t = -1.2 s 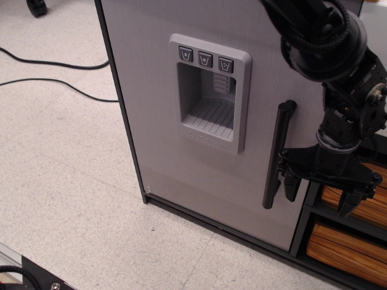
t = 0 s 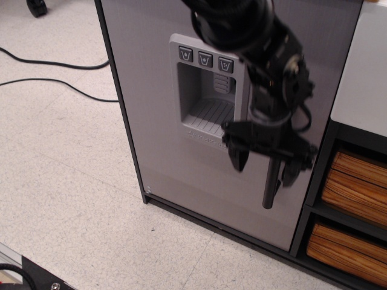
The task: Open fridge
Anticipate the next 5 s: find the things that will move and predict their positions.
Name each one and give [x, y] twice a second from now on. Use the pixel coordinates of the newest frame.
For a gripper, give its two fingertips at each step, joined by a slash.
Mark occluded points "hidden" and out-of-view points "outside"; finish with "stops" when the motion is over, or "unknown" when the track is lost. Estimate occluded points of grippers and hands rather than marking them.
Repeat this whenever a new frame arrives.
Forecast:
grey toy fridge door: [225, 106] [225, 106] [222, 110] [219, 116] [215, 121] [214, 123] [215, 122] [216, 122] [216, 121] [210, 125] [196, 133]
black robot gripper: [239, 171]/[287, 186] [256, 130]/[306, 139] [254, 127]/[296, 135] [247, 134]/[279, 143] [241, 141]/[262, 150] [216, 168]/[245, 192] [231, 210]/[270, 248] [305, 216]/[345, 247] [330, 197]/[374, 222] [292, 163]/[335, 184] [249, 134]/[290, 155]

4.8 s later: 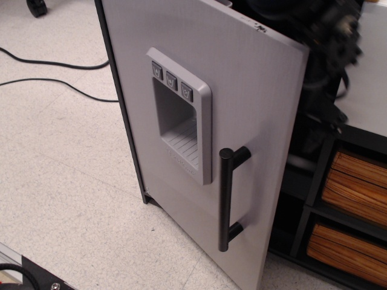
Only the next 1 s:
grey toy fridge door: [204, 129] [176, 141] [124, 159]
black robot gripper: [266, 134]/[308, 153] [217, 143]/[257, 168] [159, 174]/[196, 206]

